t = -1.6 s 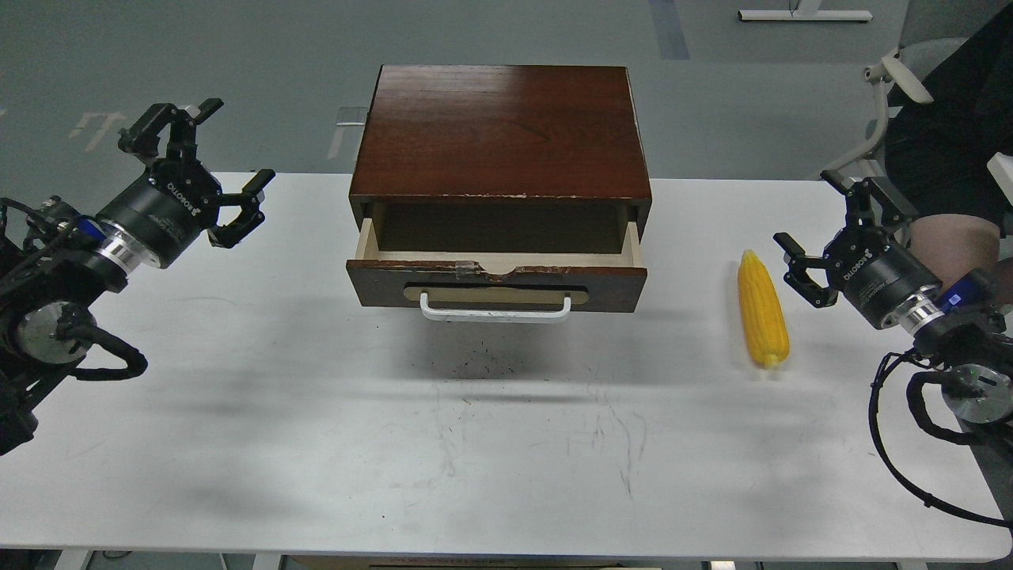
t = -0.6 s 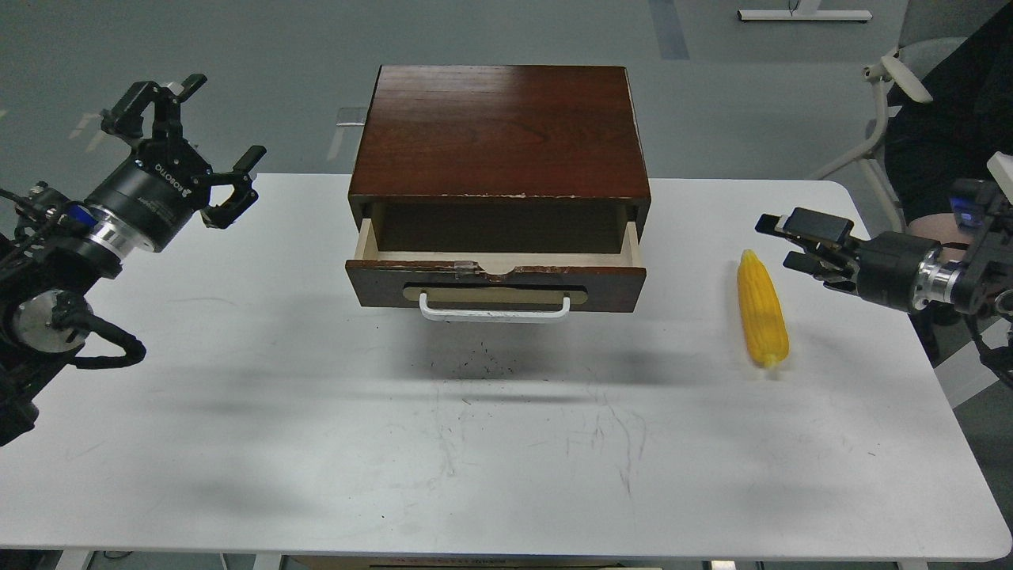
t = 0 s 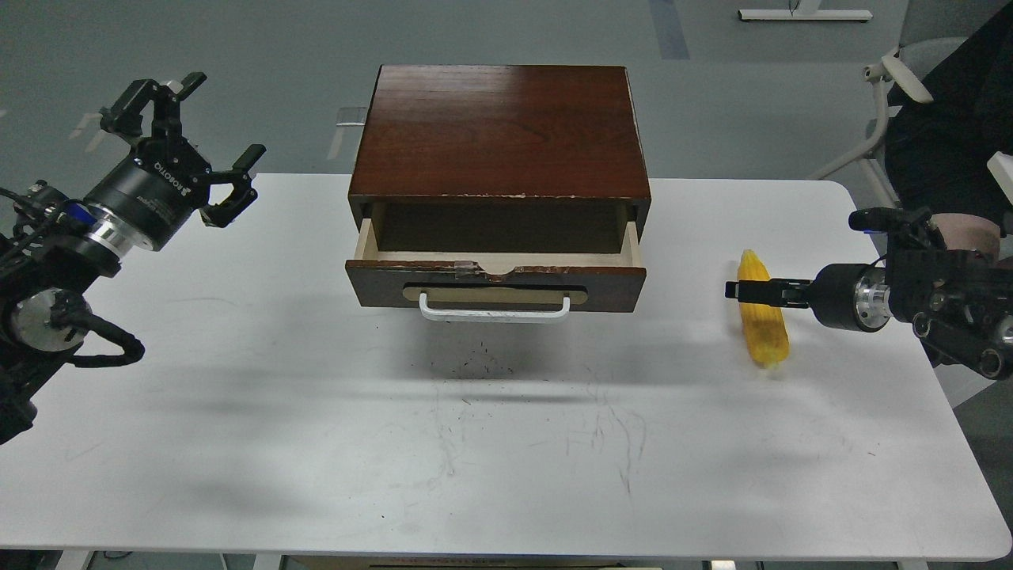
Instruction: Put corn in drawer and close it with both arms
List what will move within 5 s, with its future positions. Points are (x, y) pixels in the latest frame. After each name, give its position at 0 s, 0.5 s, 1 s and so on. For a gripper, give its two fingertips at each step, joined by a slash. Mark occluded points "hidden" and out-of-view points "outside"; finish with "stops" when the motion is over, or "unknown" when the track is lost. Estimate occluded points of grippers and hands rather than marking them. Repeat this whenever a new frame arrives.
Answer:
yellow corn cob: (763, 310) (762, 299) (762, 287) (751, 209) (631, 198) (510, 190) (479, 204) (499, 227) (509, 243) (508, 252) (508, 252)
robot's left gripper: (188, 71)/(249, 136) (189, 71)/(249, 137) (188, 72)/(248, 137) (186, 71)/(246, 137) (188, 70)/(248, 136) (186, 69)/(246, 136) (164, 62)/(226, 130) (160, 62)/(222, 130) (123, 31)/(190, 101) (107, 21)/(179, 89) (224, 31)/(266, 104)
robot's right gripper: (729, 290)/(776, 294) (735, 305)/(783, 307) (749, 324)/(749, 324) (742, 237)/(742, 237) (607, 141)/(607, 141) (523, 201)/(523, 201) (501, 249)/(510, 197) (498, 252)/(511, 184) (510, 82)/(560, 40) (694, 7)/(699, 66) (794, 86)/(754, 150)

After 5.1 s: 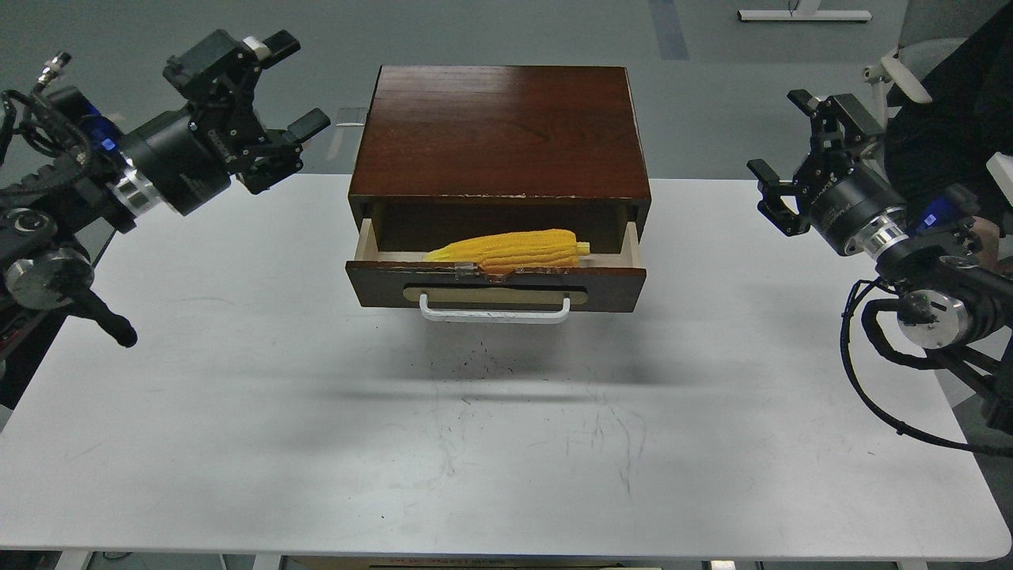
wooden drawer with white handle: (497, 263) (497, 263) (497, 263) (497, 263) (496, 262) (495, 257) (495, 245) (496, 231) (497, 218) stops
robot's left gripper: (290, 30)/(322, 103) (535, 186)/(535, 208) (520, 325)/(520, 325) (496, 332)/(496, 332) (482, 322)/(482, 322) (475, 311)/(475, 311) (461, 297)/(461, 297) (458, 274)/(458, 274) (447, 259)/(447, 259) (443, 252)/(443, 252) (465, 268)/(457, 284)
robot's right gripper: (795, 95)/(755, 159) (800, 117)/(762, 179) (802, 142)/(766, 202) (802, 153)/(767, 212) (802, 163)/(767, 222) (801, 168)/(767, 226) (802, 174)/(768, 232) (809, 180)/(775, 238) (813, 185)/(779, 243) stops

